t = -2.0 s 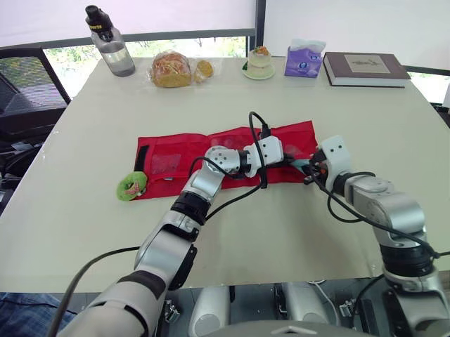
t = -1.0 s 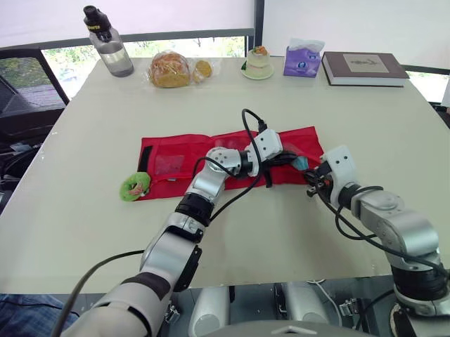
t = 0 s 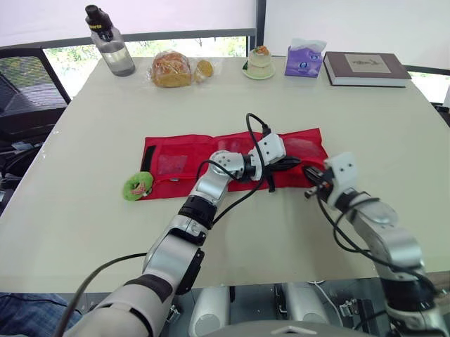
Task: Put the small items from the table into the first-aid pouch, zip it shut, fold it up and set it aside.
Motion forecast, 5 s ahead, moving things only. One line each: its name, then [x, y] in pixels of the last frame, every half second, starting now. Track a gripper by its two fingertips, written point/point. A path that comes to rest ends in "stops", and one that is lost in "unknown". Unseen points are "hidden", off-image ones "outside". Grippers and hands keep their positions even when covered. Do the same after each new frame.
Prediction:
red first-aid pouch: [234, 164] [234, 164] [234, 164] [241, 164] [272, 168] [304, 173] [311, 173] [312, 173] [312, 173] stops
small teal packet: [300, 147] [300, 148] [300, 149] [305, 150] [335, 151] [365, 152] hidden hidden hidden [375, 153] [376, 153]
green plush ring zipper charm: [138, 186] hidden hidden hidden hidden [221, 205] [222, 205] [223, 205] [223, 204] [224, 202] [225, 198]
left gripper: [300, 159]/[301, 162] [272, 157]/[276, 172] [245, 155]/[251, 182] [221, 154]/[230, 190] [213, 156]/[224, 190] [205, 157]/[217, 190] [211, 161]/[220, 184] [220, 166]/[224, 178] [227, 168]/[228, 172] [227, 166]/[227, 169] [227, 164]/[227, 167]
right gripper: [304, 166]/[302, 169] [310, 171]/[308, 174] [315, 175]/[313, 178] [326, 180]/[324, 183] [358, 186]/[355, 188] [390, 191]/[387, 193] [370, 177]/[363, 189] [338, 158]/[326, 182] [310, 143]/[294, 177] [274, 158]/[262, 195] [237, 180]/[229, 216]

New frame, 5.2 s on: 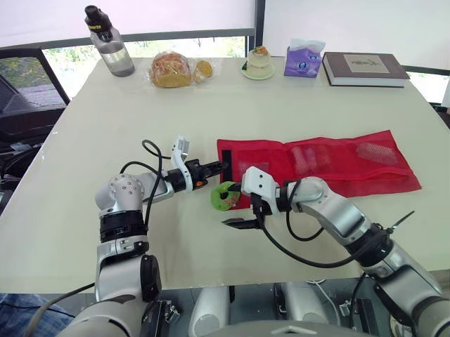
red first-aid pouch: [316, 170] [317, 170] [316, 170] [315, 168] [311, 169] [295, 170] [282, 168] [279, 167] stops
small teal packet: [377, 153] [377, 154] [377, 153] [376, 151] [372, 149] [358, 150] [345, 152] [341, 152] [341, 152] [339, 151] [339, 149]
green plush ring zipper charm: [226, 196] [225, 195] [240, 184] [272, 176] [314, 168] [376, 165] [404, 165] [403, 176] [397, 191] [393, 192] [390, 186]
left gripper: [228, 164]/[228, 166] [229, 163]/[229, 166] [228, 164]/[228, 166] [227, 164]/[227, 167] [224, 167]/[224, 169] [208, 170]/[208, 173] [193, 168]/[193, 171] [167, 163]/[180, 169] [183, 142]/[200, 164] [222, 131]/[232, 167] [236, 133]/[244, 172]
right gripper: [227, 188]/[221, 222] [229, 193]/[227, 204] [244, 187]/[241, 192] [273, 180]/[271, 184] [312, 174]/[310, 177] [372, 171]/[370, 174] [397, 172]/[395, 176] [412, 186]/[393, 188] [398, 201]/[373, 198] [370, 184]/[358, 183] [364, 166]/[359, 169]

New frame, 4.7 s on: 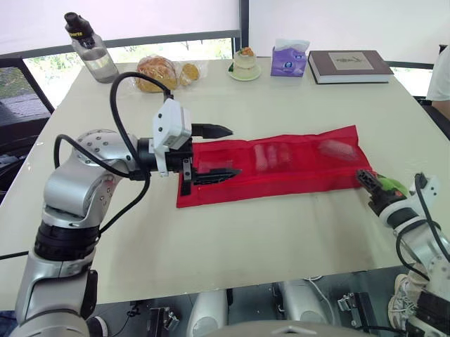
red first-aid pouch: [276, 167] [277, 168] [272, 167] [265, 166] [264, 166] [286, 168] [265, 168] [262, 170] [263, 169] stops
small teal packet: [338, 150] [339, 147] [333, 147] [327, 147] [327, 150] [352, 152] hidden hidden hidden hidden hidden
green plush ring zipper charm: [392, 188] [389, 185] [382, 178] [375, 172] [376, 170] [394, 166] [330, 147] [285, 165] [263, 186] [252, 193] [255, 192]
left gripper: [233, 132]/[241, 171] [238, 133]/[245, 173] [243, 134]/[249, 174] [247, 135]/[252, 176] [249, 135]/[254, 177] [248, 131]/[255, 173] [247, 126]/[253, 168] [238, 125]/[247, 164] [217, 133]/[232, 165] [190, 150]/[210, 171] [180, 174]/[197, 182]
right gripper: [362, 170]/[356, 172] [365, 164]/[361, 166] [358, 162]/[354, 164] [352, 162]/[348, 165] [356, 170]/[354, 172] [375, 170]/[372, 173] [319, 165]/[317, 168] [287, 184]/[285, 189] [291, 172]/[287, 200] [296, 147]/[289, 184] [298, 134]/[290, 171]

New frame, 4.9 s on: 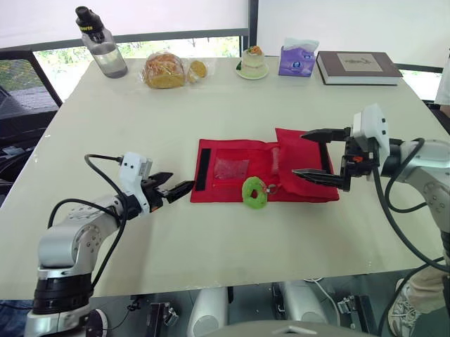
red first-aid pouch: [265, 168] [265, 168] [266, 168] [250, 168] [238, 170] [237, 167] [259, 163] [275, 165] stops
green plush ring zipper charm: [255, 192] [255, 192] [257, 193] [242, 195] [233, 197] [229, 195] [242, 194] [257, 200] [261, 202] stops
left gripper: [174, 173]/[195, 182] [203, 176]/[205, 182] [198, 178]/[198, 181] [180, 180]/[181, 183] [168, 177]/[169, 180] [175, 165]/[176, 169] [230, 143]/[231, 147] [276, 148]/[277, 152] [285, 149]/[285, 153] [291, 151]/[292, 155] [293, 151]/[299, 158]
right gripper: [300, 136]/[291, 171] [292, 130]/[285, 169] [287, 129]/[280, 170] [283, 130]/[276, 169] [273, 154]/[272, 157] [267, 156]/[266, 159] [264, 157]/[262, 160] [268, 157]/[268, 160] [288, 160]/[287, 163] [339, 161]/[336, 166] [344, 159]/[338, 173]

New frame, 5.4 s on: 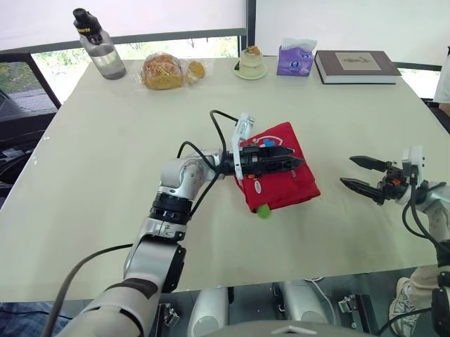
red first-aid pouch: [278, 169] [278, 173] [284, 173] [286, 173] [288, 173] [286, 175] [280, 173] [280, 171] stops
green plush ring zipper charm: [262, 204] [264, 206] [271, 208] [269, 208] [268, 209] [267, 209] [263, 209] [264, 205] [264, 197] [263, 198] [263, 206]
left gripper: [295, 150]/[304, 161] [295, 145]/[307, 157] [310, 158]/[311, 161] [314, 171]/[315, 174] [317, 187]/[318, 190] [316, 202]/[316, 205] [317, 200]/[317, 203] [315, 138]/[316, 141] [289, 130]/[290, 134] [256, 122]/[258, 126] [223, 121]/[230, 133]
right gripper: [349, 158]/[340, 179] [349, 157]/[339, 180] [349, 159]/[340, 181] [350, 161]/[340, 183] [352, 162]/[341, 185] [353, 164]/[342, 185] [353, 165]/[342, 186] [353, 165]/[342, 186] [353, 166]/[342, 188] [352, 163]/[341, 183] [341, 153]/[330, 169]

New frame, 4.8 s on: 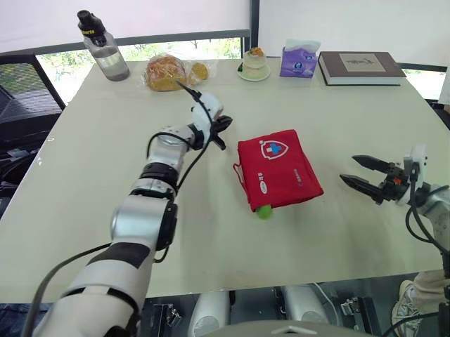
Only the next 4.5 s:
red first-aid pouch: [278, 171] [278, 170] [278, 169] [277, 167] [277, 164] [316, 136] [352, 113] [355, 116] stops
green plush ring zipper charm: [263, 206] [264, 206] [263, 204] [260, 201] [257, 199] [286, 151] [314, 109] [316, 112] stops
left gripper: [230, 117]/[233, 120] [214, 126]/[226, 153] [210, 128]/[223, 161] [211, 127]/[224, 161] [212, 127]/[225, 161] [216, 121]/[229, 157] [219, 112]/[234, 148] [221, 103]/[238, 139] [216, 120]/[233, 152] [205, 147]/[222, 173]
right gripper: [352, 157]/[340, 175] [324, 147]/[315, 160] [305, 164]/[293, 176] [304, 170]/[296, 177] [303, 176]/[300, 178] [333, 149]/[327, 152] [360, 125]/[349, 129] [357, 131]/[347, 135] [358, 143]/[346, 141] [357, 152]/[337, 146]

